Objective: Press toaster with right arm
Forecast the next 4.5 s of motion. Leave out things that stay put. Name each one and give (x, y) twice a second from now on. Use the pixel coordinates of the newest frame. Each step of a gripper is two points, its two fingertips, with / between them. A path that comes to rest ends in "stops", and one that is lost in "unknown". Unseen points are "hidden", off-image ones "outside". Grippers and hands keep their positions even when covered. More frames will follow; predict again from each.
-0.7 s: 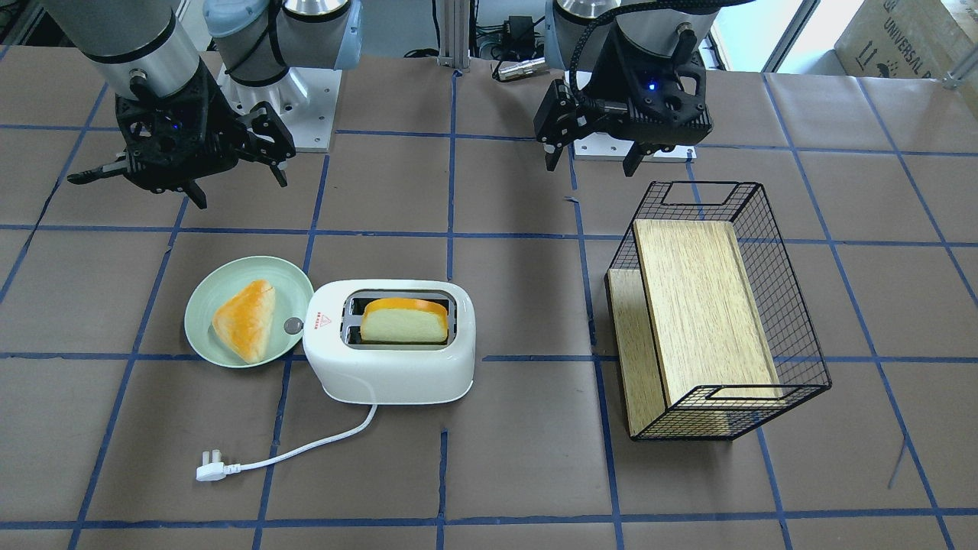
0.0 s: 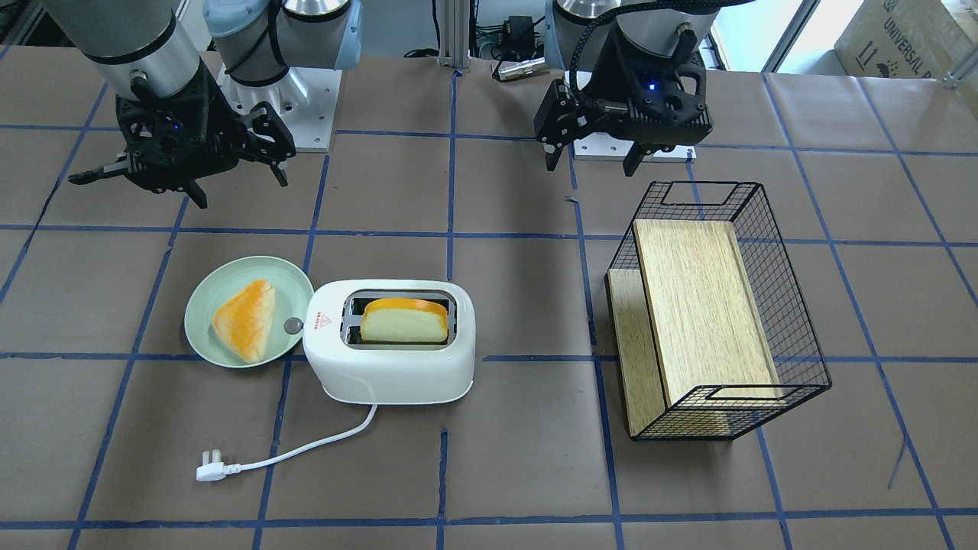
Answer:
left gripper: (203, 206)/(284, 185) (214, 226)/(284, 185) (233, 267)/(274, 229) (253, 301)/(271, 276) (269, 314)/(281, 298) (286, 327)/(290, 321) (288, 337)/(292, 331) (290, 348)/(295, 341) (287, 342)/(293, 335) (271, 319)/(287, 292)

